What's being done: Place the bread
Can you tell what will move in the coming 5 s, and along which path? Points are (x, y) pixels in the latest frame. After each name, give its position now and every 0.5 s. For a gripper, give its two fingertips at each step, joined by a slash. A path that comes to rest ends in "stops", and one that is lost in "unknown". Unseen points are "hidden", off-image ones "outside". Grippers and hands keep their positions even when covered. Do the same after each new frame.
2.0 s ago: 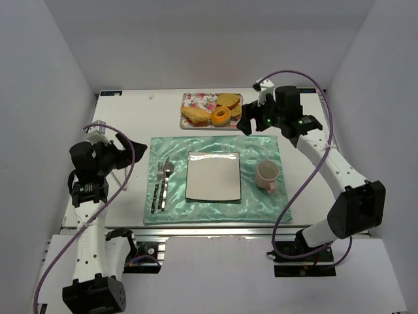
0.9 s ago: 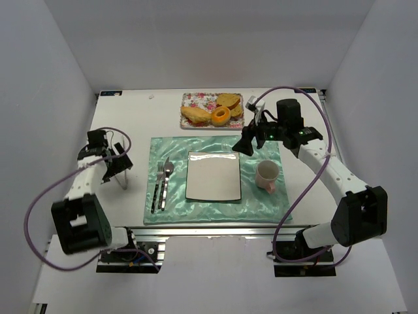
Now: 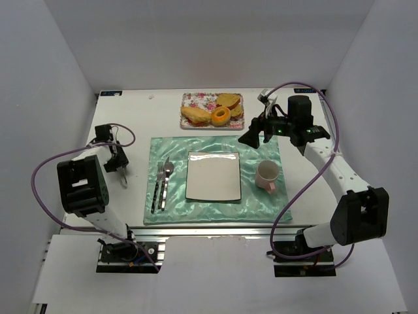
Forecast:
metal tongs: (119, 159) (121, 142) (157, 124) (175, 117) (180, 120) (183, 121) (183, 120) (180, 147) (180, 166) (177, 169) (169, 147)
oblong bread roll: (195, 114) (195, 114) (195, 114) (195, 114) (196, 114) (197, 113) (198, 108) (204, 135) (203, 158) (202, 167) (202, 167)
robot's left gripper: (114, 170)/(124, 165) (125, 150)/(129, 148) (157, 129)/(166, 125) (172, 127)/(179, 121) (174, 128)/(183, 120) (180, 130)/(186, 124) (184, 125)/(185, 123) (180, 153)/(181, 152) (175, 180)/(181, 175) (170, 178)/(181, 171) (165, 155)/(174, 150)
robot's right gripper: (238, 139)/(248, 128) (240, 139)/(250, 127) (241, 140)/(252, 129) (244, 141)/(255, 130) stops

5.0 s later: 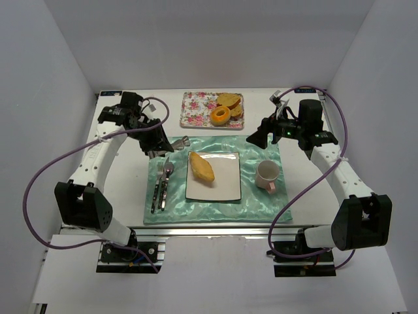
metal tongs: (168, 148) (184, 121) (201, 110) (215, 117) (215, 123) (213, 126) (213, 128) (210, 132) (210, 133) (210, 133) (211, 127)
robot's left gripper: (165, 155)/(174, 150) (176, 127)/(185, 123) (200, 117)/(210, 115) (209, 120)/(219, 121) (204, 123)/(215, 125) (205, 131)/(215, 133) (205, 132)/(216, 135) (205, 137)/(214, 140) (203, 137)/(212, 141) (204, 137)/(209, 140) (207, 128)/(212, 130)

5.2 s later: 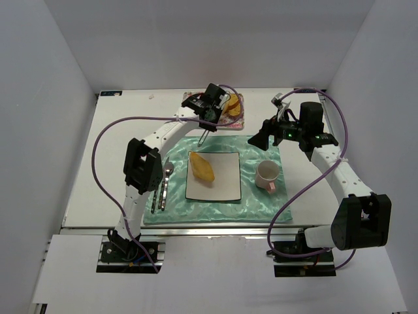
metal tongs: (212, 124) (211, 134) (206, 159) (203, 180) (204, 183) (203, 184) (190, 163) (152, 143) (130, 158) (129, 159) (126, 159)
orange bagel: (222, 107) (226, 117) (230, 144) (228, 169) (229, 175) stops
robot's left gripper: (207, 128)/(212, 129) (203, 137)/(208, 139) (204, 170)/(209, 173) (197, 183)/(204, 187) (194, 185)/(204, 193) (194, 185)/(204, 193) (188, 165)/(197, 170) (141, 150)/(151, 149) (121, 170)/(136, 165) (117, 169)/(137, 162) (116, 148)/(137, 141)
robot's right gripper: (248, 140)/(259, 131) (249, 140)/(260, 131) (249, 140)/(260, 131) (249, 140)/(260, 131) (249, 140)/(260, 131) (250, 140)/(261, 131) (250, 140)/(261, 131) (250, 140)/(261, 131) (250, 141)/(261, 132) (250, 143)/(261, 133) (254, 136)/(268, 130)

